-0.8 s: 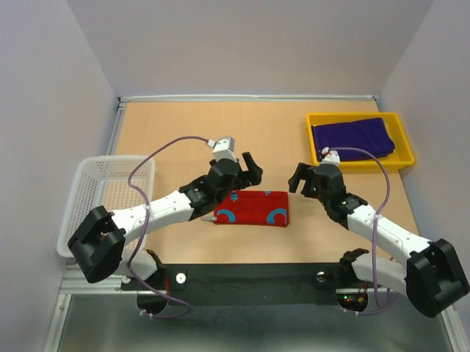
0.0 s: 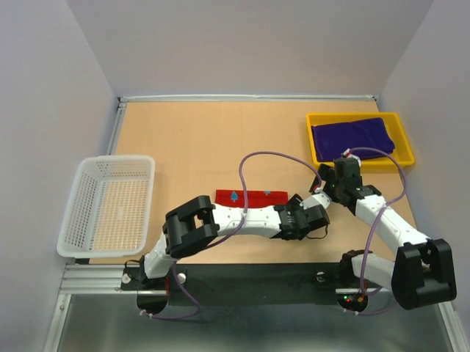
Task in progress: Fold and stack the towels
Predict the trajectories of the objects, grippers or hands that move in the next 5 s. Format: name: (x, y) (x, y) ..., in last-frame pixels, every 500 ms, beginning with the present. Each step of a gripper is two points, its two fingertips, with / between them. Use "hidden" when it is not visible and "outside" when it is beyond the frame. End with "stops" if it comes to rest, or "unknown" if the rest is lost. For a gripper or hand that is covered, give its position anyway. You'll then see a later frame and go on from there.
red patterned towel: (252, 208) (252, 208) (252, 208) (250, 206) (246, 203) (248, 203) (249, 203) (252, 200) (266, 180) (300, 149) (327, 139)
robot's left gripper: (285, 213)/(298, 225) (280, 216)/(291, 228) (281, 218)/(288, 226) (280, 218)/(282, 219) (278, 211)/(280, 212) (279, 206)/(281, 207) (281, 207)/(283, 208) (271, 208)/(288, 216) (214, 164)/(238, 167) (178, 169)/(203, 171) (171, 166)/(197, 166)
robot's right gripper: (313, 187)/(335, 195) (312, 187)/(335, 195) (312, 186)/(334, 194) (301, 191)/(321, 198) (284, 193)/(298, 205) (274, 193)/(283, 206) (266, 195)/(271, 203) (268, 197)/(268, 198) (281, 172)/(282, 172) (317, 136)/(317, 136) (352, 128)/(353, 128)

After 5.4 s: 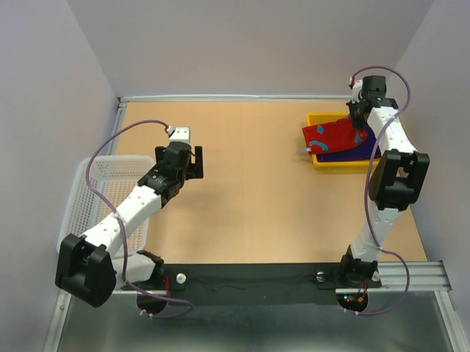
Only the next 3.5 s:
red patterned towel: (335, 136) (342, 138) (344, 139) (347, 140) stops
robot's left gripper: (170, 166)/(196, 166) (171, 166)/(197, 166) (172, 166)/(197, 166) (172, 166)/(198, 167) (171, 165)/(197, 165) (153, 158)/(181, 153) (108, 179)/(132, 166) (109, 188)/(132, 175)
robot's right gripper: (359, 126)/(360, 126) (364, 127)/(365, 127) (366, 130)/(366, 130) (362, 133)/(368, 132) (376, 131)/(399, 134) (392, 117)/(420, 131) (380, 146)/(408, 160) (366, 173)/(395, 183)

